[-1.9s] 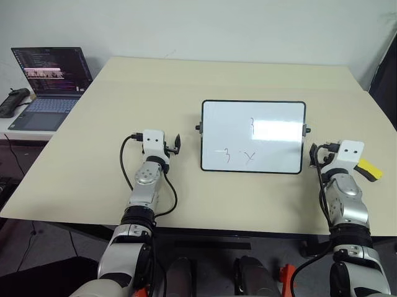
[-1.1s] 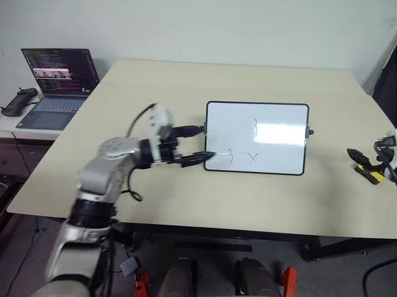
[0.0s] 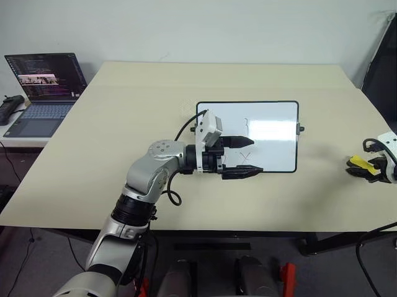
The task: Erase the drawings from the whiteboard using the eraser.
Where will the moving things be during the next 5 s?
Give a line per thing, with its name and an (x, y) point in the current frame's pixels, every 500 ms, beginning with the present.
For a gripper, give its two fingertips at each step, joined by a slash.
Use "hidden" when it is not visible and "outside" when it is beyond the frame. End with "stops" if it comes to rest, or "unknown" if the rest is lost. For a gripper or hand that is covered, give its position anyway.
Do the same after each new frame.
yellow and black eraser: (363, 167) (357, 167) (352, 168) (338, 173) (325, 178) (327, 179) (324, 177) (274, 146) (235, 132) (230, 148) (224, 165)
left gripper: (255, 142)/(264, 170) (255, 142)/(265, 170) (252, 141)/(263, 168) (245, 138)/(256, 164) (239, 136)/(250, 161) (238, 136)/(249, 161) (235, 137)/(246, 162) (193, 139)/(206, 163) (168, 140)/(184, 164) stops
right gripper: (346, 170)/(363, 163) (349, 166)/(359, 162) (349, 168)/(356, 163) (334, 174)/(342, 169) (320, 180)/(329, 173) (319, 178)/(330, 172) (318, 175)/(326, 170) (268, 147)/(276, 139) (232, 135)/(240, 125) (227, 151)/(235, 142) (222, 168)/(229, 158)

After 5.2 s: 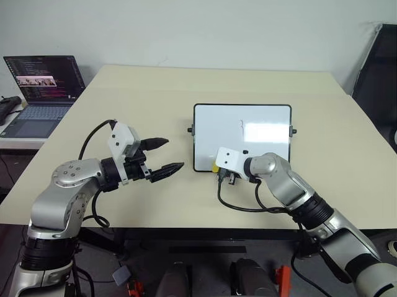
yellow and black eraser: (223, 170) (250, 152) (315, 132) (307, 133) (295, 136) (268, 144) (250, 154) (236, 163) (239, 161) (250, 152) (239, 170)
left gripper: (169, 140)/(185, 163) (171, 132)/(186, 157) (171, 121)/(184, 147) (173, 121)/(186, 148) (176, 122)/(189, 149) (181, 125)/(192, 151) (182, 127)/(193, 153) (182, 128)/(194, 154) (182, 127)/(194, 153) (184, 127)/(196, 152) (185, 126)/(197, 152)
right gripper: (220, 173)/(228, 164) (247, 155)/(254, 145) (306, 135)/(317, 124) (298, 136)/(309, 125) (287, 140)/(298, 128) (261, 148)/(270, 136) (245, 157)/(254, 147) (233, 166)/(241, 157) (236, 164)/(244, 155) (246, 155)/(254, 145) (236, 174)/(243, 164)

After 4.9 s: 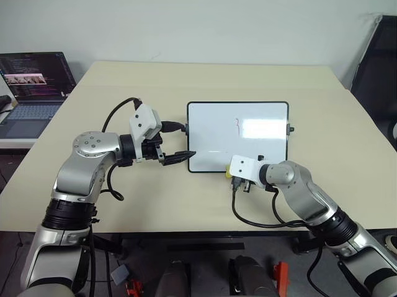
yellow and black eraser: (236, 174) (249, 153) (249, 168) (245, 163) (240, 159) (236, 139) (288, 132) (312, 129) (305, 127) (267, 118) (245, 116)
left gripper: (185, 126)/(197, 152) (185, 126)/(197, 152) (187, 124)/(198, 150) (186, 124)/(197, 150) (185, 124)/(197, 150) (187, 124)/(198, 150) (177, 119)/(190, 145) (174, 117)/(187, 143) (174, 116)/(187, 142) (178, 117)/(190, 143) (180, 117)/(193, 144)
right gripper: (234, 178)/(241, 168) (246, 158)/(251, 148) (246, 172)/(251, 162) (243, 168)/(247, 158) (239, 163)/(244, 153) (231, 143)/(238, 131) (281, 136)/(290, 124) (304, 132)/(315, 120) (298, 131)/(308, 119) (263, 121)/(271, 111) (242, 119)/(249, 109)

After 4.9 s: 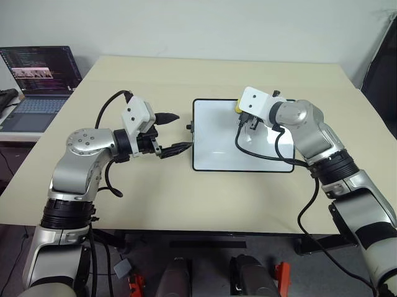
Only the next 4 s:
yellow and black eraser: (245, 111) (244, 132) (249, 124) (246, 122) (309, 100) (350, 137) (360, 162) (360, 165) (359, 168)
left gripper: (180, 117)/(193, 144) (181, 116)/(193, 144) (181, 115)/(195, 142) (182, 115)/(195, 141) (214, 122)/(226, 150) (245, 129)/(257, 158) (239, 132)/(255, 158) (199, 133)/(223, 148) (160, 133)/(191, 139)
right gripper: (242, 115)/(250, 105) (241, 137)/(246, 126) (246, 128)/(251, 118) (243, 126)/(249, 116) (303, 102)/(314, 91) (343, 137)/(355, 130) (347, 155)/(361, 151) (332, 146)/(355, 145) (317, 138)/(348, 138)

